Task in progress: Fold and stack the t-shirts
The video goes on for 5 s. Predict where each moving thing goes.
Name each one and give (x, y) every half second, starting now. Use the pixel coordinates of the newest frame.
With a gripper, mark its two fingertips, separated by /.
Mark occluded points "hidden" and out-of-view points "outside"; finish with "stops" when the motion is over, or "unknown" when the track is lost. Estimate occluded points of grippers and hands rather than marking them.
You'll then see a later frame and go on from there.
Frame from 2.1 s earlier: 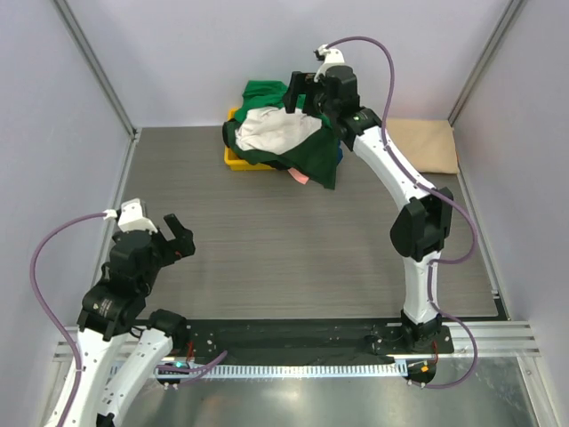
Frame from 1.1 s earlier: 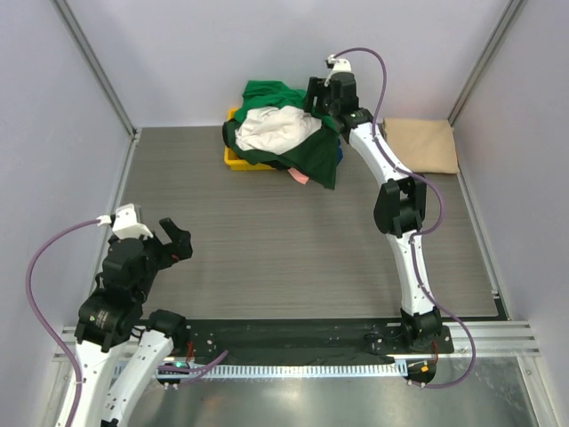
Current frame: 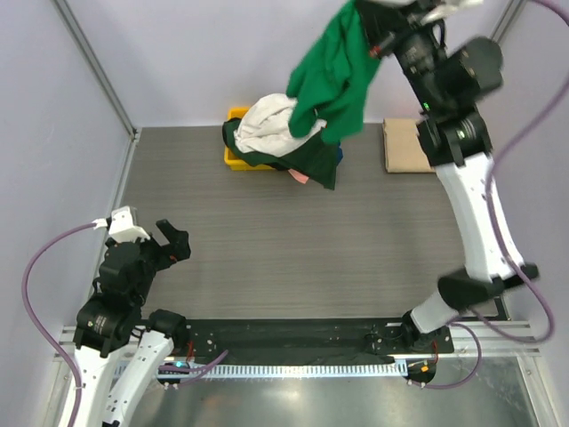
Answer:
bright green t-shirt: (334, 75) (372, 282) (371, 284) (371, 284) (371, 284) (371, 284) (371, 284) (371, 284) (369, 283) (334, 265) (276, 237)
yellow bin of clothes: (280, 139) (280, 139) (280, 139) (279, 139) (262, 147) (197, 157) (139, 165) stops
robot's left gripper: (153, 242)/(186, 231) (165, 240)/(198, 231) (197, 181)/(227, 174) (218, 163)/(231, 159) (212, 182)/(215, 180) (150, 229)/(151, 225) (162, 206)/(162, 202) (166, 211)/(166, 187) (166, 228)/(174, 202) (151, 232)/(165, 207) (151, 236)/(168, 214)
robot's right gripper: (353, 5)/(353, 5) (377, 195)/(407, 209) (342, 226)/(370, 234) (343, 229)/(370, 235) (346, 231)/(373, 237) (347, 239)/(373, 244) (349, 243)/(376, 249) (357, 250)/(386, 261) (372, 257)/(375, 258) (314, 213)/(314, 213) (332, 214)/(360, 220)

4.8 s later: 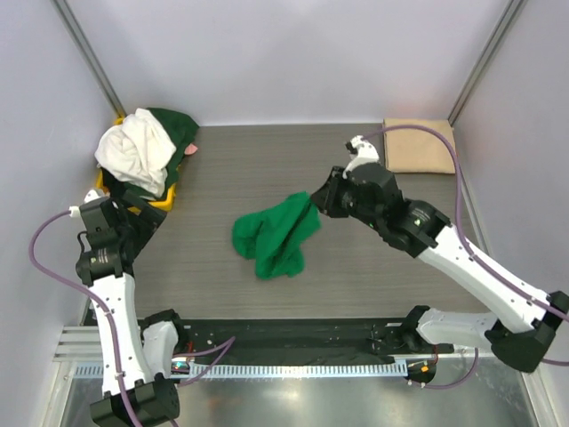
bright green t-shirt: (276, 235) (276, 241) (276, 240) (276, 235) (296, 159) (323, 209) (333, 233) (333, 233) (313, 222) (280, 205) (278, 205)
robot's left gripper: (146, 236)/(164, 212) (188, 246)/(209, 232) (217, 263)/(241, 252) (233, 231)/(233, 231) (191, 133)/(195, 132) (206, 237)/(231, 231) (241, 264)/(262, 260) (263, 259)/(267, 258) (210, 222)/(211, 221) (191, 236)/(191, 236) (195, 238)/(195, 238)
robot's right gripper: (313, 196)/(317, 196) (337, 245)/(363, 253) (315, 256)/(340, 260) (318, 238)/(319, 238) (372, 134)/(378, 135) (347, 225)/(381, 227) (349, 243)/(381, 251) (354, 236)/(383, 248) (329, 220)/(355, 228) (301, 196)/(328, 198) (329, 247)/(355, 252)

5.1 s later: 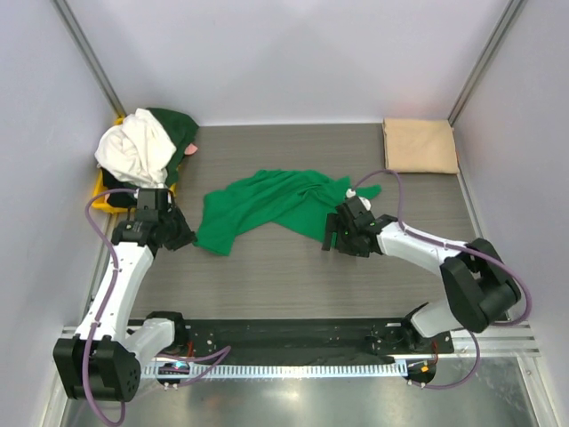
bright green t-shirt: (277, 205) (277, 205) (275, 206) (273, 216) (308, 241) (290, 255) (288, 237) (282, 213) (277, 196) stops
robot's left gripper: (195, 238)/(195, 238) (194, 238)/(195, 237) (195, 237)/(195, 237) (169, 203)/(169, 203) (104, 205)/(104, 205) (124, 97)/(124, 97) (206, 193)/(224, 185) (196, 209)/(216, 201) (212, 271)/(233, 263) (231, 288)/(244, 282) (238, 281)/(239, 281)
robot's right gripper: (324, 247)/(350, 252) (324, 240)/(334, 242) (336, 242)/(336, 242) (375, 185)/(376, 185) (473, 198)/(473, 198) (486, 128)/(486, 128) (374, 185)/(405, 193) (355, 200)/(384, 208) (378, 213)/(402, 230) (379, 217)/(401, 235) (378, 220)/(390, 231)

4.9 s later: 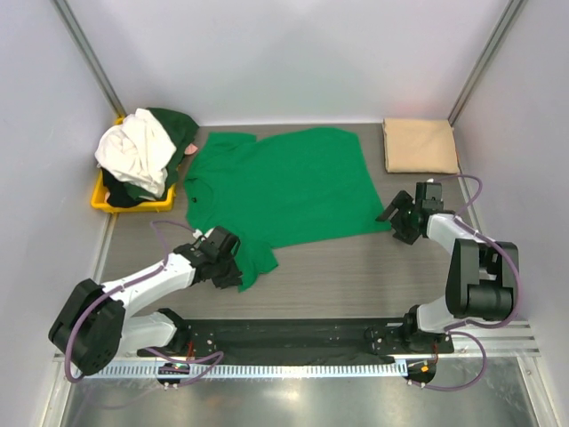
bright green t-shirt: (277, 196) (277, 196) (282, 201) (290, 209) (291, 203) (291, 199) (291, 198) (291, 198) (290, 196) (286, 185) (285, 223)
robot's left gripper: (239, 282)/(240, 281) (235, 278)/(236, 278) (225, 269)/(226, 269) (215, 254)/(216, 254) (218, 203)/(218, 203) (215, 186)/(235, 183) (188, 236)/(206, 226) (189, 244)/(207, 230) (196, 233)/(199, 230) (183, 207)/(183, 207) (183, 263)/(188, 257)
robot's right gripper: (377, 220)/(394, 235) (382, 227)/(382, 227) (387, 233)/(387, 233) (395, 249)/(395, 249) (393, 230)/(393, 230) (379, 200)/(398, 221) (380, 234)/(399, 255) (380, 236)/(392, 249) (384, 238)/(384, 238) (392, 216)/(393, 216) (390, 254)/(393, 259)

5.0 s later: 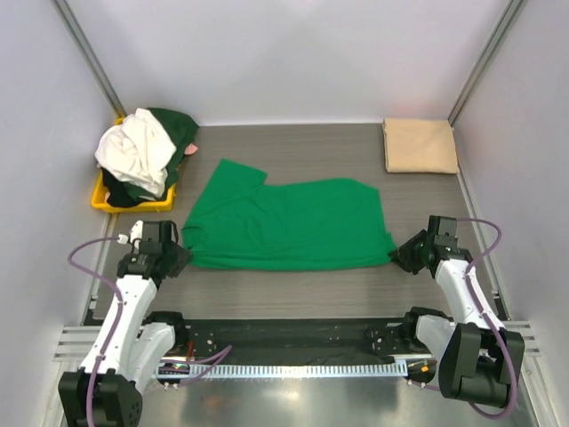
bright green t-shirt: (284, 223) (284, 229) (284, 230) (284, 230) (284, 230) (284, 230) (284, 230) (284, 230) (286, 233) (289, 242) (290, 245)
robot's left gripper: (183, 263)/(188, 257) (170, 247)/(188, 227) (189, 183)/(208, 172) (209, 167)/(226, 161) (225, 165)/(232, 163) (229, 163)/(229, 163) (229, 163)/(229, 163) (217, 167)/(218, 167) (207, 182)/(207, 182) (194, 221)/(197, 220) (184, 249)/(203, 236)
robot's right gripper: (390, 254)/(393, 259) (390, 231)/(405, 253) (374, 203)/(395, 218) (370, 206)/(393, 219) (367, 198)/(390, 210) (367, 184)/(382, 190) (368, 188)/(368, 188) (371, 188)/(371, 188) (378, 196)/(378, 196) (377, 205)/(398, 213) (360, 189)/(383, 199)

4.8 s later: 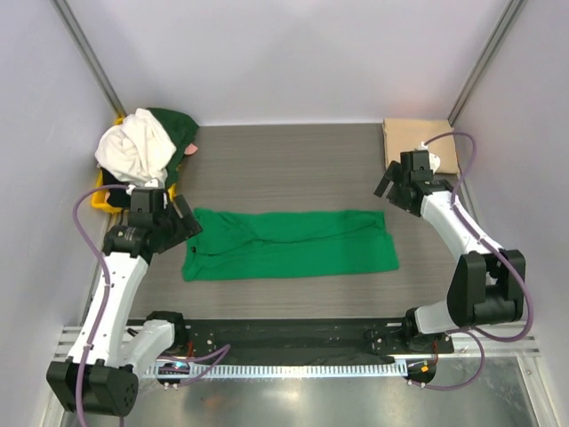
bright green t-shirt: (290, 245) (290, 245) (291, 242) (293, 239) (295, 238) (294, 237) (307, 204) (311, 196) stops
robot's left gripper: (178, 240)/(200, 228) (197, 257)/(214, 245) (216, 231)/(230, 221) (265, 147)/(290, 141) (191, 205)/(222, 200) (181, 239)/(212, 235) stops
robot's right gripper: (380, 194)/(405, 207) (347, 220)/(368, 226) (348, 247)/(363, 254) (299, 263)/(322, 264) (282, 210)/(306, 207) (270, 197)/(291, 195) (289, 160)/(308, 164) (297, 150)/(318, 156) (327, 171)/(352, 179) (324, 233)/(346, 238) (305, 245)/(325, 248)

